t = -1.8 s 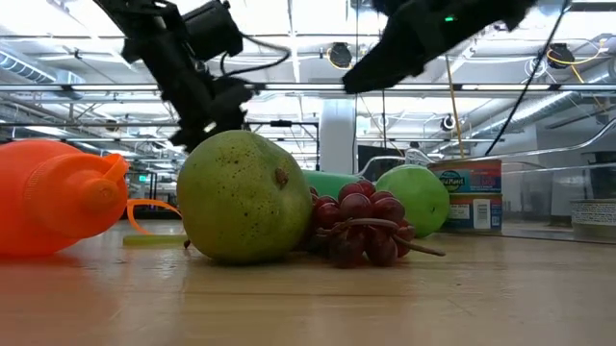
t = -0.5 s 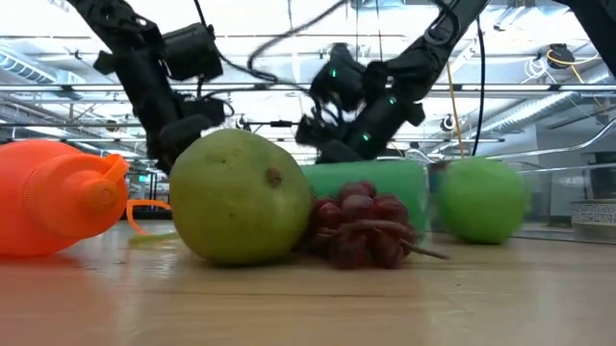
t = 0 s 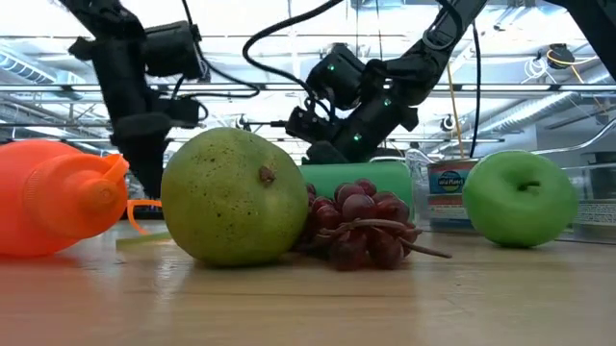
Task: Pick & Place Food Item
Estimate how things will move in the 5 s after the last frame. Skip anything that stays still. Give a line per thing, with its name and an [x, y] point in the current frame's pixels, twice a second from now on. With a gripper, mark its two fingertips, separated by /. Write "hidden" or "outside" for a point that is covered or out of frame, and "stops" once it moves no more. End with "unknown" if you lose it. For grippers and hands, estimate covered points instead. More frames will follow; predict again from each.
green plastic bottle: [329, 200] [328, 200] [321, 200] [322, 200] [322, 200] [322, 200] [322, 200] [322, 200] [329, 201] [346, 204] [346, 204]
robot's left gripper: [159, 197]/[162, 199] [192, 234]/[193, 240] [219, 227]/[222, 234] [224, 225]/[225, 232] [225, 219]/[222, 228] [224, 219]/[220, 228] [222, 222]/[217, 229] [225, 220]/[221, 226] [231, 220]/[227, 218] [275, 182]/[274, 172] [280, 156]/[285, 142]
robot's right gripper: [288, 210]/[291, 208] [281, 217]/[285, 214] [267, 228]/[273, 225] [264, 222]/[268, 218] [258, 201]/[261, 198] [258, 199]/[261, 196] [264, 211]/[261, 197] [274, 224]/[266, 201] [282, 232]/[270, 205] [282, 231]/[273, 206] [288, 208]/[281, 184]

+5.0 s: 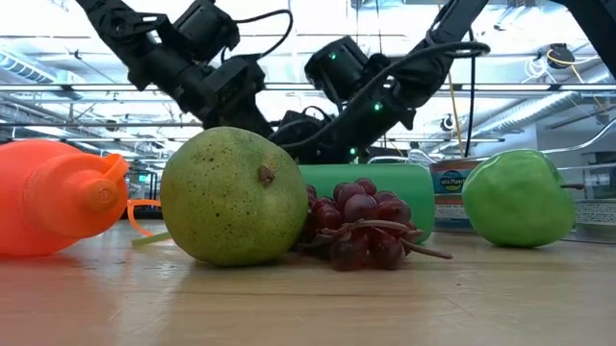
silver tin can: hidden [292, 138] hidden hidden hidden hidden hidden hidden hidden hidden [298, 116]
robot's left gripper: [280, 156]/[285, 142] [298, 127]/[304, 110] [298, 126]/[305, 112] [298, 102]/[304, 90] [276, 34]/[284, 23] [256, 79]/[266, 76] [227, 120]/[223, 126] [244, 145]/[230, 157] [250, 178]/[228, 188] [239, 177]/[232, 180] [292, 107]/[292, 103]
robot's right gripper: [288, 208]/[281, 184] [300, 181]/[295, 168] [286, 166]/[284, 160] [274, 143]/[276, 145] [254, 149]/[273, 154] [254, 148]/[271, 149] [319, 119]/[326, 119] [349, 117]/[353, 119] [353, 121]/[355, 124] [355, 123]/[357, 126] [352, 115]/[355, 121]

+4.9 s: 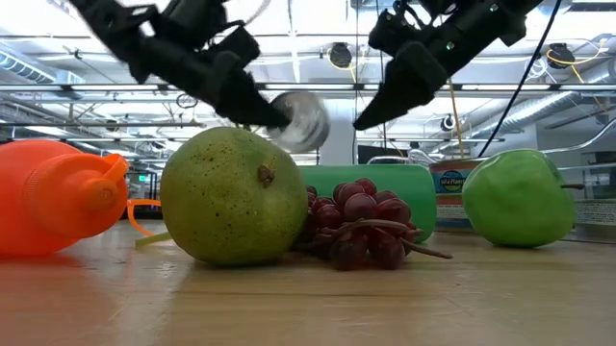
silver tin can: [297, 122] [302, 92] [308, 90] [370, 84] [493, 88] [588, 145] [601, 153] [595, 154] [592, 160] hidden hidden
robot's left gripper: [289, 123]/[288, 120] [293, 97]/[293, 93] [294, 91]/[294, 87] [286, 80]/[290, 60] [283, 93]/[290, 78] [282, 95]/[290, 81] [282, 96]/[290, 83] [281, 101]/[288, 89] [280, 102]/[288, 89] [280, 104]/[288, 91] [280, 110]/[279, 93]
robot's right gripper: [359, 122]/[360, 127] [327, 84]/[334, 100] [321, 90]/[324, 95] [363, 67]/[363, 75] [575, 68]/[572, 85] outside outside outside [601, 132]/[584, 151] [565, 124]/[543, 144] [441, 58]/[425, 86]

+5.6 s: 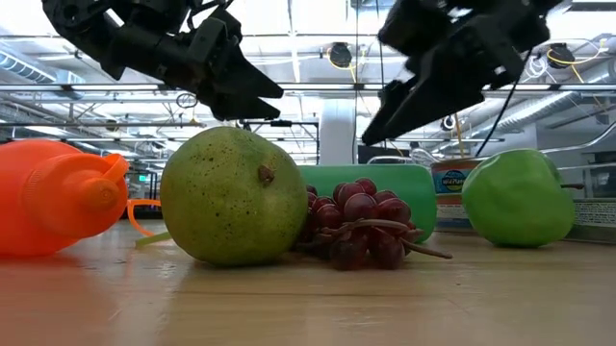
green apple: [518, 199] [518, 199] [518, 199] [518, 199] [518, 199] [533, 199] [565, 198] [586, 197] [577, 197] [563, 197] [559, 197]
green plastic bottle: [348, 204] [332, 203] [315, 203] [334, 204] [352, 205] [352, 206] [347, 181] [343, 118] [405, 107] [455, 144] [462, 167]
robot's left gripper: [280, 112]/[283, 95] [279, 114]/[282, 97] [280, 114]/[282, 97] [279, 116]/[282, 99] [278, 117]/[282, 101] [278, 117]/[282, 102] [277, 117]/[282, 103] [276, 119]/[281, 105] [274, 122]/[280, 109] stops
robot's right gripper: [390, 133]/[370, 145] [388, 190]/[369, 197] [386, 215]/[370, 218] [373, 165]/[366, 168] [385, 156]/[378, 160] [409, 177]/[379, 179] [405, 221]/[379, 215] [376, 132]/[363, 137] [429, 109]/[436, 105] [482, 159]/[496, 149] [492, 178]/[504, 165]

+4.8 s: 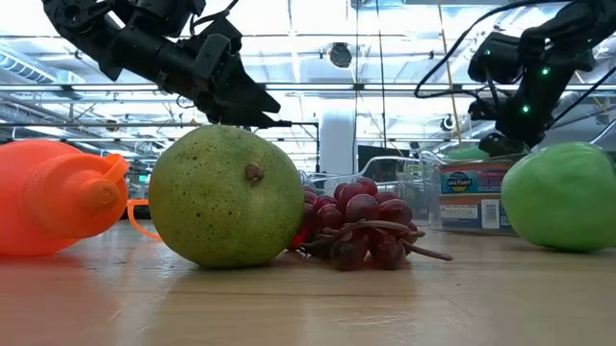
green plastic bottle: [463, 165] [461, 168] [460, 167] [460, 168] [462, 176] [476, 166] [478, 176] [485, 168] [485, 166] [483, 166] [478, 166]
robot's right gripper: [495, 173]/[506, 163] [491, 178]/[504, 165] [487, 176]/[500, 163] [486, 174]/[502, 162] [485, 174]/[503, 161] [473, 159]/[495, 148] [477, 169]/[500, 164] [480, 156]/[507, 152] [487, 156]/[515, 151] [474, 154]/[501, 152] [467, 153]/[493, 154]

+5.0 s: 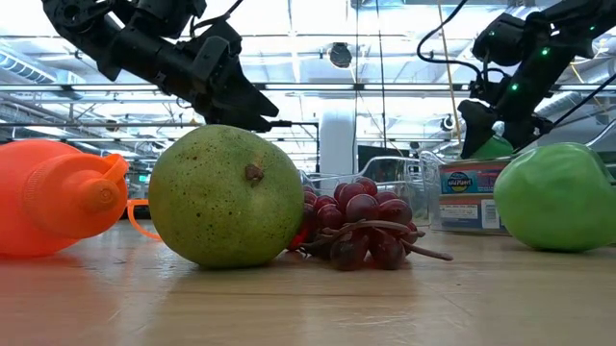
green plastic bottle: [478, 166] [469, 163] [460, 161] [480, 144] [459, 167] [433, 195] [433, 200] stops
orange plastic bottle: [50, 197] [50, 197] [50, 197] [50, 197] [50, 197] [50, 197] [50, 197] [50, 197] [52, 198] [112, 167] [257, 85]
robot's left gripper: [272, 126]/[278, 114] [272, 126]/[278, 114] [272, 126]/[278, 114] [272, 126]/[278, 113] [272, 126]/[278, 113] [273, 125]/[279, 113] [201, 122]/[164, 95] [136, 154]/[30, 137] [138, 224]/[34, 229] [180, 198]/[148, 207] [296, 33]/[296, 33]
robot's right gripper: [467, 153]/[493, 154] [461, 147]/[486, 148] [448, 144]/[468, 143] [463, 112]/[483, 120] [472, 130]/[496, 132] [445, 111]/[466, 119] [431, 83]/[441, 106] [429, 79]/[438, 102] [427, 77]/[436, 100] [427, 80]/[436, 104] [428, 76]/[435, 99]

